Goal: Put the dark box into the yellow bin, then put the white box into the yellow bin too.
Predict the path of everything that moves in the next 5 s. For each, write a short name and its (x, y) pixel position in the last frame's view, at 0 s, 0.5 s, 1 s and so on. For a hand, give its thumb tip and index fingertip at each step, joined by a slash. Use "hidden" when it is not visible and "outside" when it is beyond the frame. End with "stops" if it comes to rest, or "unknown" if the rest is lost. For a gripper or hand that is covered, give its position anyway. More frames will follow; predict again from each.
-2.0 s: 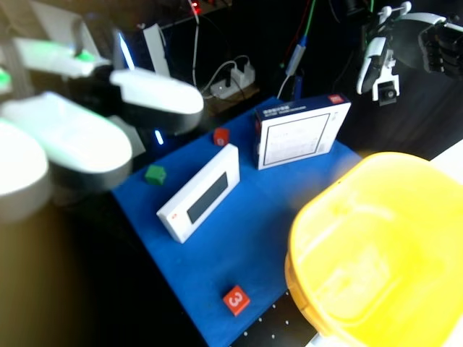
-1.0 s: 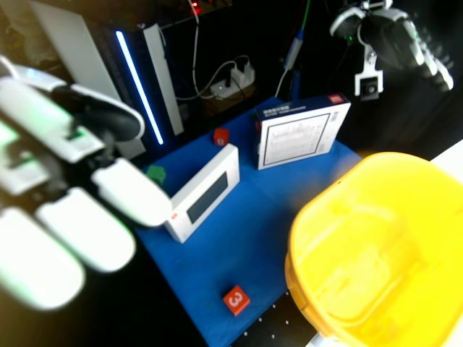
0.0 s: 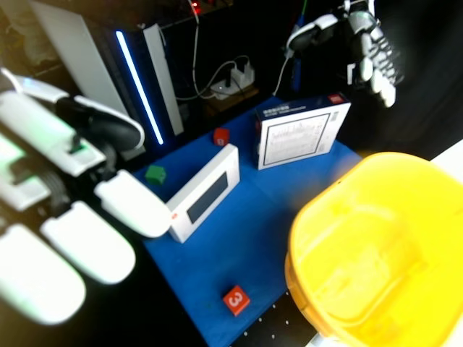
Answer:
dark blue and white calculator box: (301, 132) (301, 132) (301, 132) (300, 131) (301, 125) (305, 111) (334, 90) (380, 64) (401, 76) (405, 130) (413, 251)
left robot hand: (140, 139)/(167, 226) (141, 137)/(171, 225) (143, 142)/(176, 228) (143, 143)/(177, 229) (144, 141)/(179, 226) (145, 139)/(181, 223) (170, 142)/(218, 221) (210, 146)/(279, 218) (217, 140)/(291, 210) (225, 130)/(303, 190) (228, 124)/(309, 180)
right robot hand: (289, 49)/(366, 78) (285, 62)/(354, 98) (280, 75)/(341, 116) (286, 88)/(323, 131) (310, 91)/(306, 124) (319, 77)/(315, 108) (349, 59)/(350, 82) (394, 40)/(402, 51) (423, 49)/(432, 58) (407, 85)/(445, 104) (391, 110)/(460, 98)

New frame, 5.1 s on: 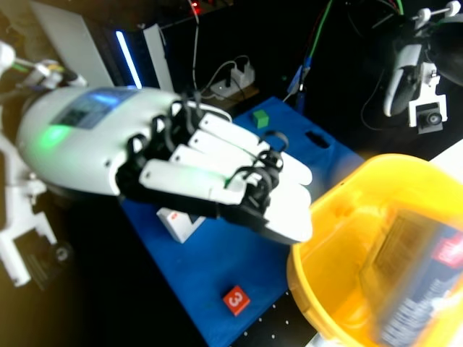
dark blue and white calculator box: (415, 278) (382, 262) (382, 264) (382, 264) (382, 264) (382, 264) (382, 264) (382, 264) (382, 264) (382, 264) (386, 266)
white box with dark rectangle: (200, 192) (200, 192) (200, 192) (200, 192) (200, 192) (201, 193) (207, 191) (223, 182) (243, 174) (262, 167) (286, 172)
left robot hand: (229, 123)/(310, 179) (215, 113)/(295, 163) (197, 124)/(271, 147) (193, 141)/(256, 163) (190, 157)/(241, 178) (188, 172)/(226, 190) (196, 174)/(224, 185) (207, 161)/(240, 170) (224, 146)/(262, 154) (240, 136)/(283, 140) (260, 140)/(308, 146)
right robot hand: (389, 114)/(462, 94) (393, 89)/(462, 74) (385, 79)/(462, 61) (384, 84)/(461, 62) (383, 89)/(459, 63) (385, 86)/(459, 60) (395, 69)/(462, 52) (401, 73)/(462, 54) (395, 77)/(462, 54) (383, 79)/(458, 53) (372, 83)/(454, 55)

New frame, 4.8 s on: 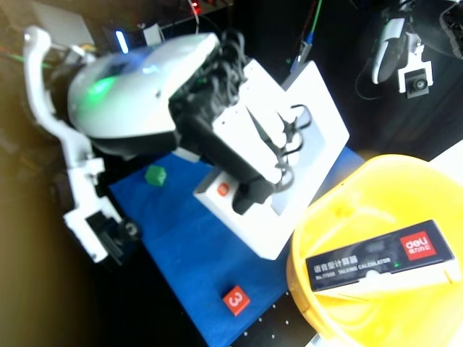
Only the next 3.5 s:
dark blue and white calculator box: (382, 264) (392, 269) (402, 275) (414, 269) (429, 234) (424, 256) (423, 260) (423, 260)
white box with dark rectangle: (273, 163) (305, 186) (338, 210) (364, 231) (372, 240) (389, 228) (391, 225) (391, 225)
left robot hand: (250, 130)/(295, 132) (275, 156)/(328, 168) (301, 182)/(361, 205) (322, 204)/(394, 238) (319, 210)/(417, 250) (306, 213)/(406, 256) (286, 190)/(411, 218) (271, 153)/(417, 157)
right robot hand: (376, 81)/(456, 52) (366, 86)/(451, 59) (357, 90)/(446, 65) (348, 95)/(442, 72) (343, 99)/(441, 78) (342, 98)/(439, 78) (357, 88)/(443, 66) (364, 81)/(446, 59)

